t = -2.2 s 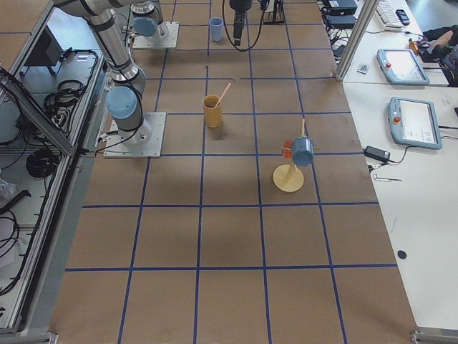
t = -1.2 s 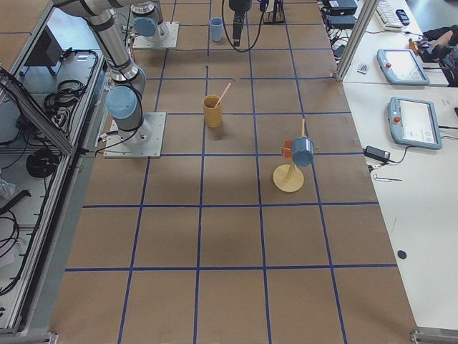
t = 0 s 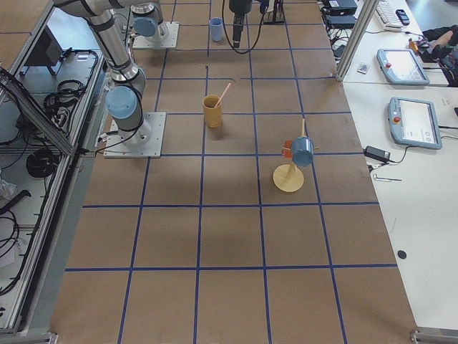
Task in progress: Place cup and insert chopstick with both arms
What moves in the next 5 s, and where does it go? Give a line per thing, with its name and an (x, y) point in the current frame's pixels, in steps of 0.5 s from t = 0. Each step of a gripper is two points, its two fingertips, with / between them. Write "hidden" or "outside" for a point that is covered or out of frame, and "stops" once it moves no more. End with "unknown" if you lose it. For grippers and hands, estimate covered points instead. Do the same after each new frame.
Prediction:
robot's left gripper: outside outside outside outside/(229, 3) (222, 7)/(221, 14) (220, 12)/(218, 18) (217, 14)/(216, 21) (216, 19)/(215, 25) (216, 24)/(216, 27) (218, 25)/(218, 25) (222, 30)/(222, 30)
robot's right gripper: (239, 32)/(237, 46) (239, 33)/(236, 47) (238, 44)/(236, 58) (241, 59)/(242, 72) (235, 73)/(235, 85) (229, 82)/(229, 91) (226, 85)/(225, 91) (227, 86)/(227, 90) (229, 86)/(229, 90) (228, 88)/(228, 89) (230, 83)/(230, 84)

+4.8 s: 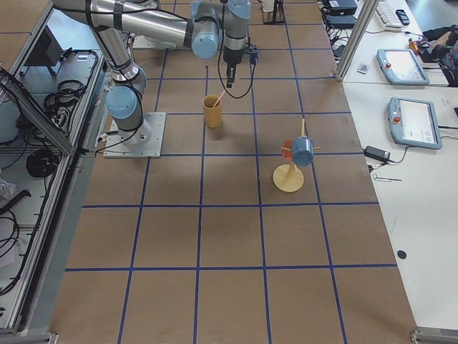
pink chopstick: (218, 101) (219, 94) (228, 81) (235, 71) (242, 65) (247, 61) (248, 60) (244, 49) (239, 43) (235, 45) (231, 47)
robot's left gripper: (220, 25)/(221, 26) (226, 36)/(226, 37) (230, 51)/(230, 52) (228, 58)/(228, 59) (226, 60)/(226, 61) (225, 59)/(225, 60) (229, 48)/(233, 54) (238, 15)/(241, 23) outside/(242, 1) outside outside
robot's right gripper: (229, 86)/(229, 87) (231, 78)/(231, 79) (238, 65)/(238, 66) (248, 50)/(248, 52) (255, 47)/(255, 48) (256, 40)/(256, 42) (256, 40)/(256, 41) (254, 30)/(253, 31) (241, 21)/(241, 22) (235, 23)/(235, 24) (234, 28)/(234, 29)

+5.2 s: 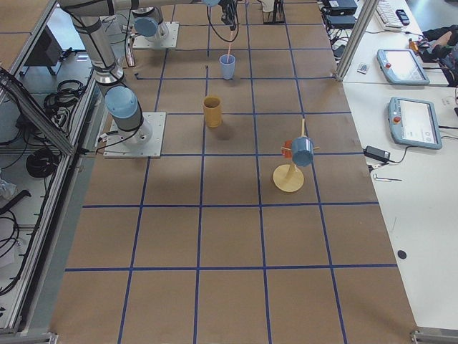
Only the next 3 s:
pink chopstick: (230, 47) (233, 58) stops
robot's right gripper: (234, 29)/(233, 31) (237, 23)/(233, 32) (243, 21)/(239, 32) (249, 34)/(247, 45) (244, 41)/(245, 53) (237, 42)/(239, 55) (232, 45)/(234, 59)

